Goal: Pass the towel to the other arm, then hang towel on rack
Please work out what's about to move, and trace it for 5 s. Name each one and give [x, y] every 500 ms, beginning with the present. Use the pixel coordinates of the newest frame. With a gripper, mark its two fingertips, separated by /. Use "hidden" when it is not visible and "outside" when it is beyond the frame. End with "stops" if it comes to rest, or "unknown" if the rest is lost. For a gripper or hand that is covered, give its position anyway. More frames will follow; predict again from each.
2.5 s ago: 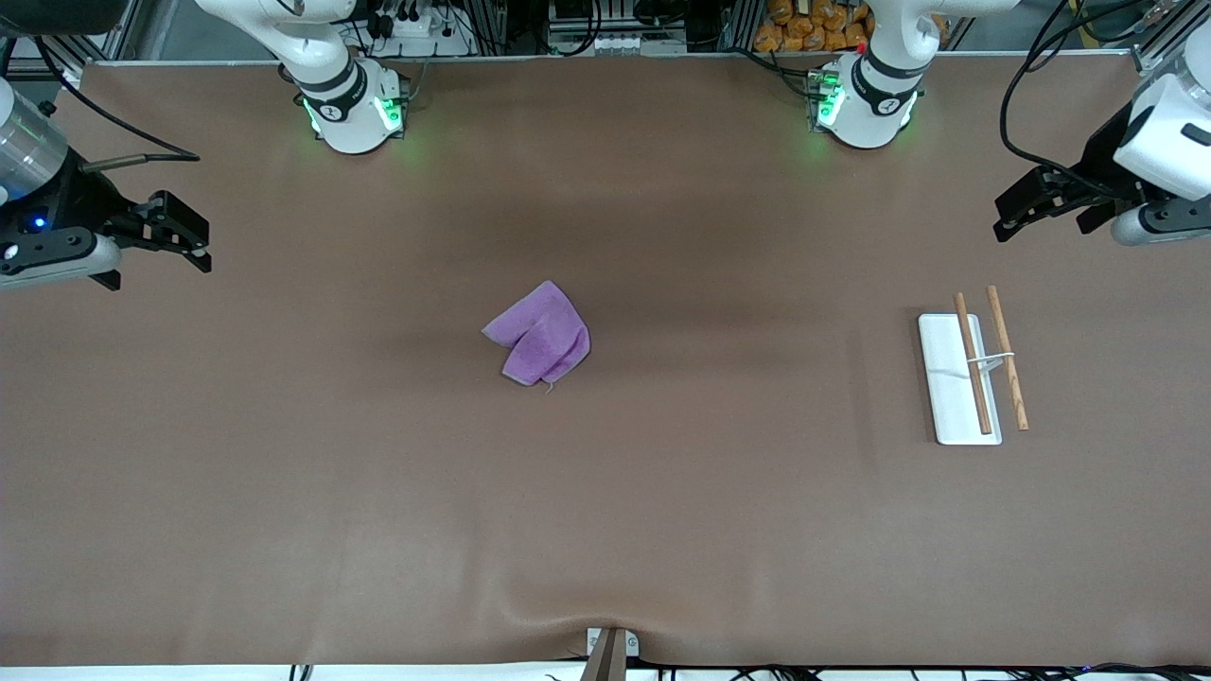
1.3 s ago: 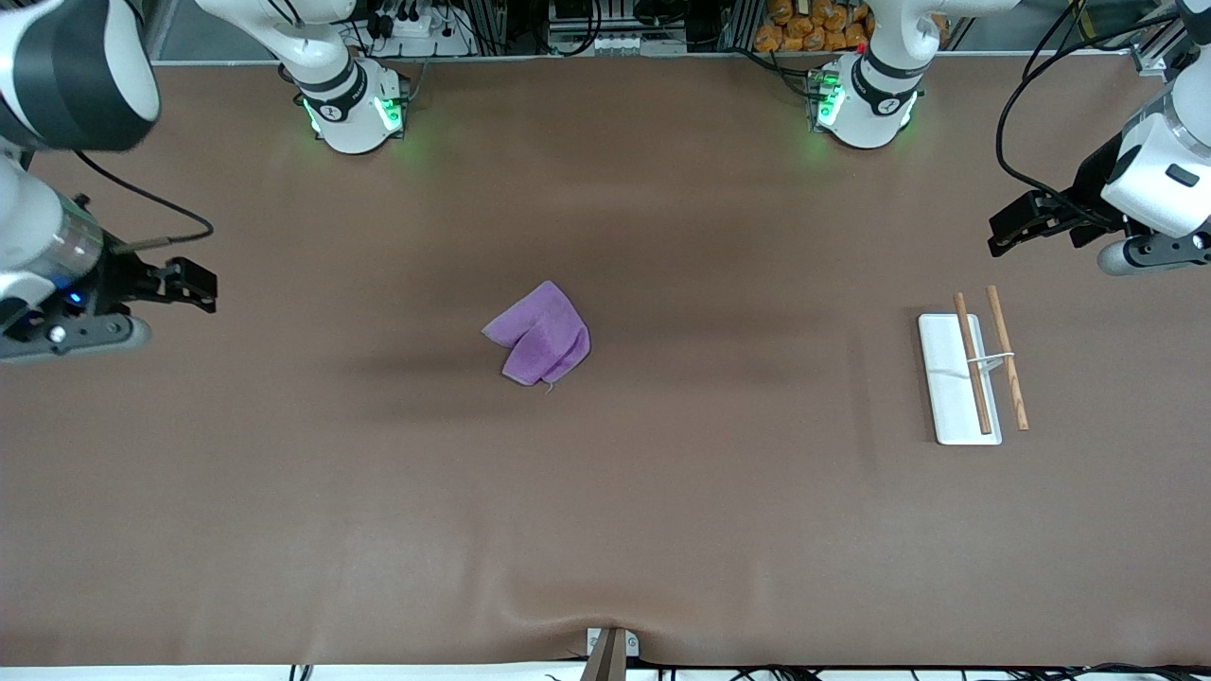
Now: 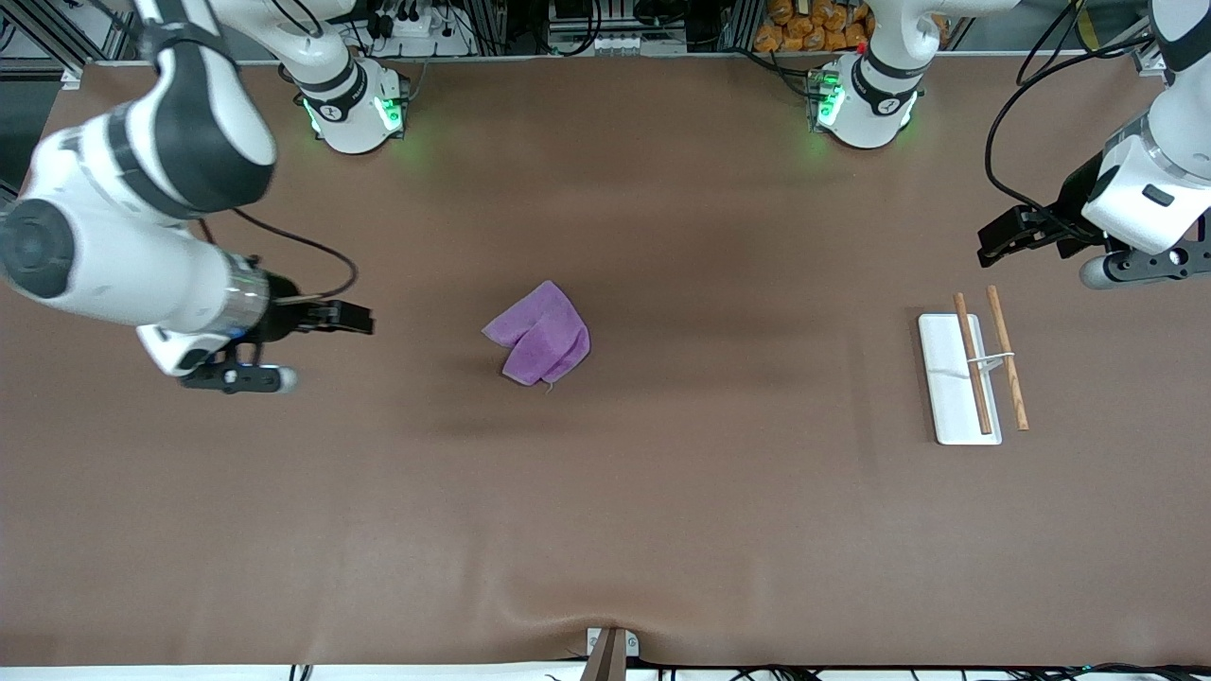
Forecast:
purple towel: [539, 335] [539, 335] [539, 335] [539, 335] [539, 335] [539, 335] [539, 335] [541, 344] [541, 350] [562, 355] [598, 360]
robot's left gripper: [984, 260]/[1056, 252] [981, 262]/[1052, 253] [976, 266]/[1048, 258] [959, 269]/[1031, 263] [954, 268]/[1025, 263] [954, 269]/[1025, 263] [951, 275]/[1021, 269] [949, 278]/[1019, 272] [946, 279]/[1016, 274] [885, 288]/[951, 279] [802, 316]/[857, 290]
robot's right gripper: [309, 325]/[368, 326] [365, 314]/[420, 327] [407, 331]/[454, 354] [437, 332]/[478, 361] [485, 322]/[521, 352] [517, 328]/[541, 351] [534, 336]/[542, 344] [528, 346]/[528, 346] [512, 347]/[512, 348] [543, 325]/[544, 327] [583, 313]/[583, 315]

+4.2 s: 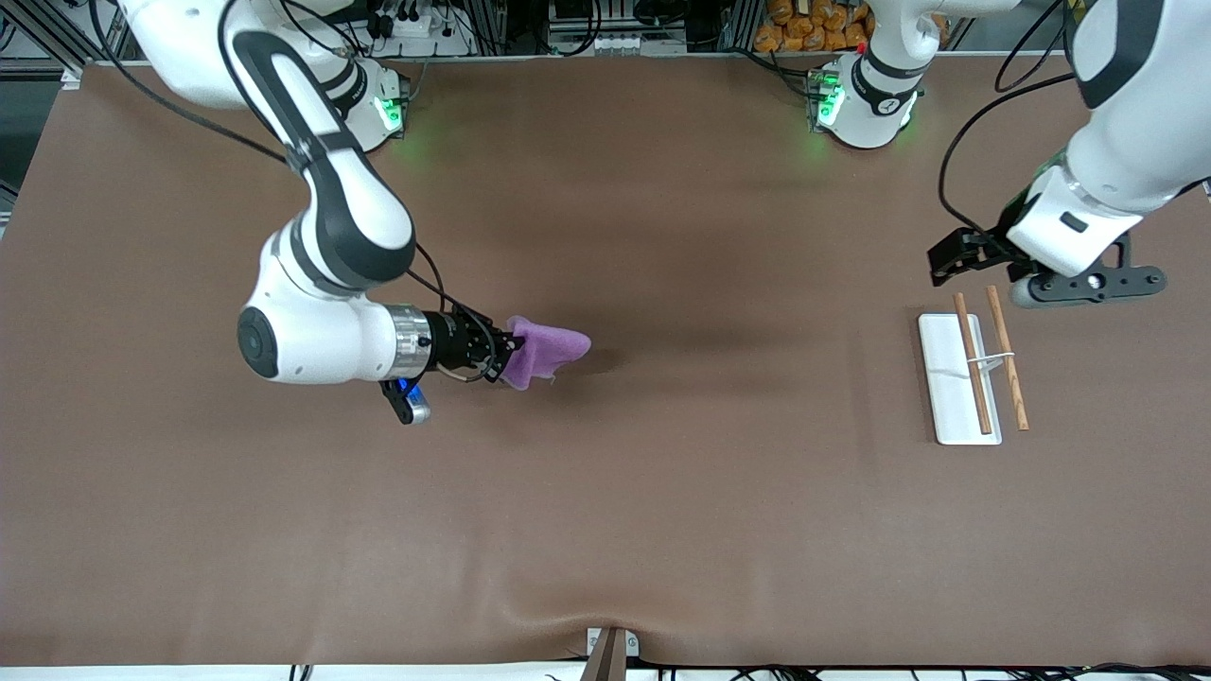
purple towel: [541, 352] [577, 357] [613, 362] [649, 367] [685, 377] [681, 384] [681, 384] [701, 385] [722, 385] [743, 386] [862, 366]
robot's left gripper: [936, 280]/[1006, 275] [846, 299]/[910, 283] [785, 328]/[831, 294] [736, 353]/[765, 307] [723, 386]/[742, 337] [725, 417]/[738, 369] [722, 419]/[731, 388] [735, 410]/[735, 409] [760, 405]/[760, 404] [797, 382]/[798, 381] [884, 345]/[885, 344]
robot's right gripper: [519, 340]/[520, 341] [567, 314]/[568, 315] [597, 323]/[598, 324] [629, 344]/[629, 345] [669, 359]/[669, 360] [667, 361]/[667, 363] [667, 362]/[667, 363] [666, 362]/[666, 363] [665, 361]/[664, 368] [641, 337]/[635, 396] [552, 314]/[561, 383]

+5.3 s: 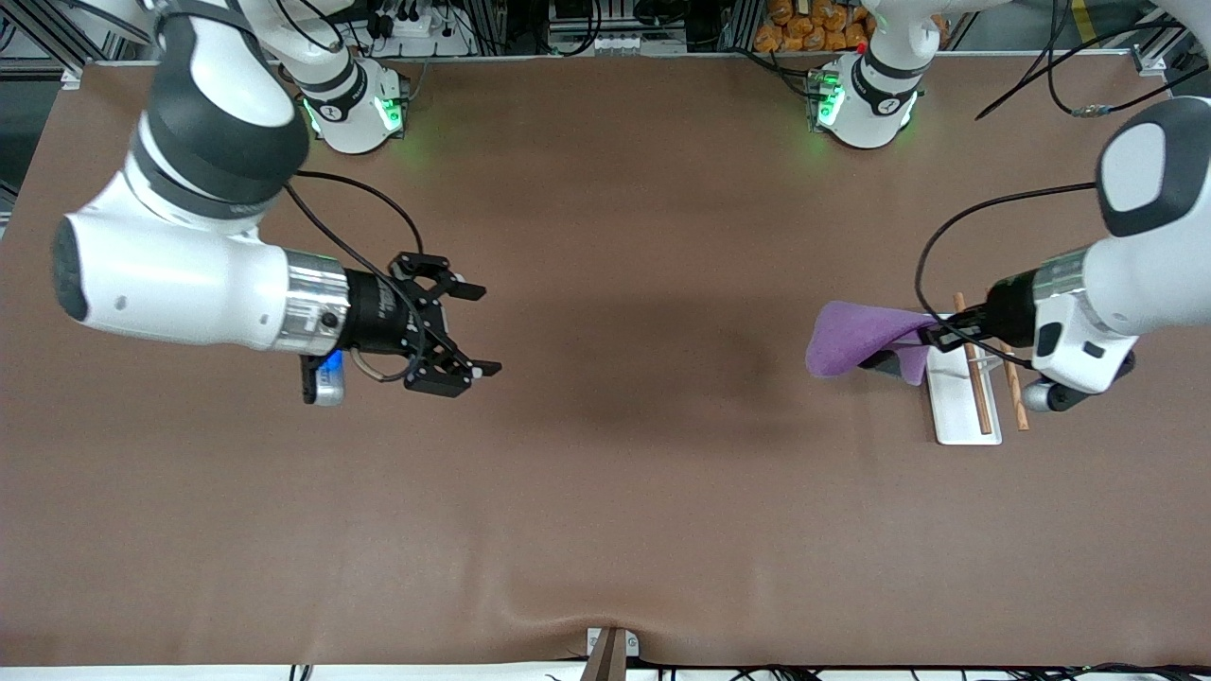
purple towel: [869, 339] [942, 352] [969, 355] [990, 350] [1000, 348] [998, 348] [988, 348] stops
robot's left gripper: [923, 336]/[925, 335] [984, 339]/[985, 338] [1009, 342]/[1010, 342] [1053, 337]/[1054, 337] [1068, 345]/[1069, 345] [1068, 357]/[1088, 359] [1082, 374]/[1129, 382] [1012, 367]/[1069, 365] [953, 331]/[1021, 322] [964, 296]/[1038, 288] [966, 271]/[1043, 265]
robot's right gripper: [484, 296]/[498, 365] [396, 282]/[426, 338] [247, 287]/[304, 315] [105, 316]/[178, 315] [78, 278]/[152, 276] [149, 261]/[224, 259] [113, 269]/[194, 268] [105, 268]/[190, 266] [119, 267]/[204, 263] stops

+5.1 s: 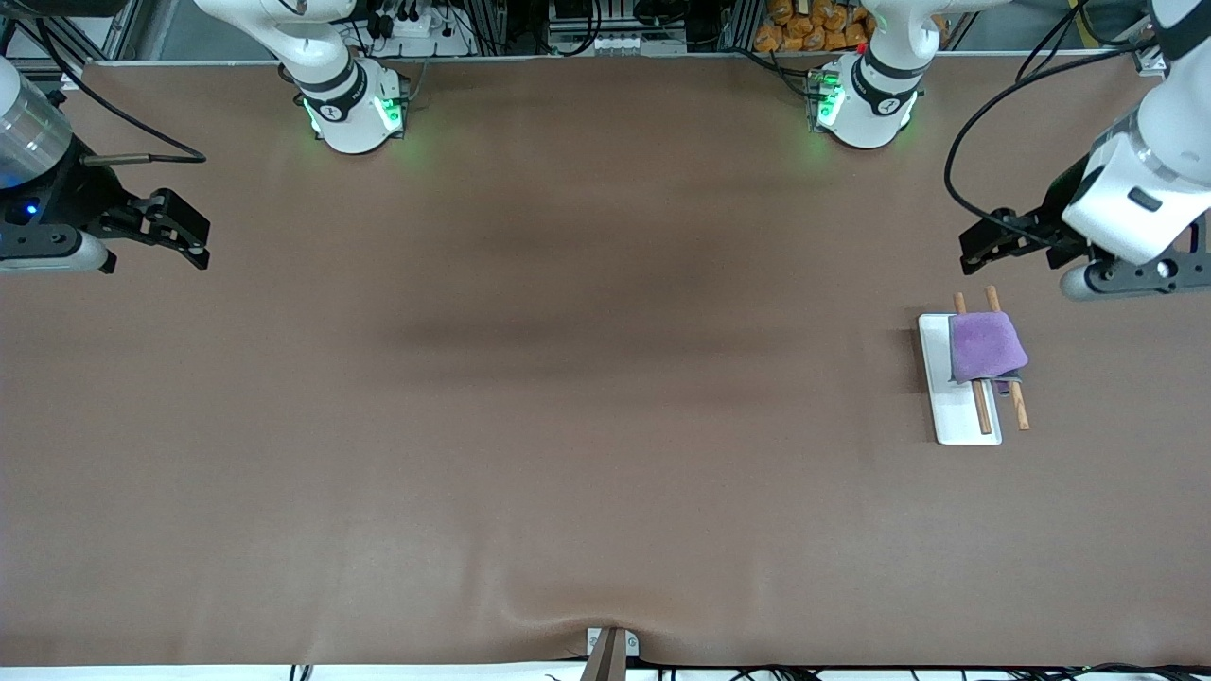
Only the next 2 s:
robot's left gripper: [967, 267]/[1045, 261] [975, 239]/[1056, 234] [988, 217]/[1070, 212] [1010, 201]/[1091, 192] [1008, 198]/[1089, 190]

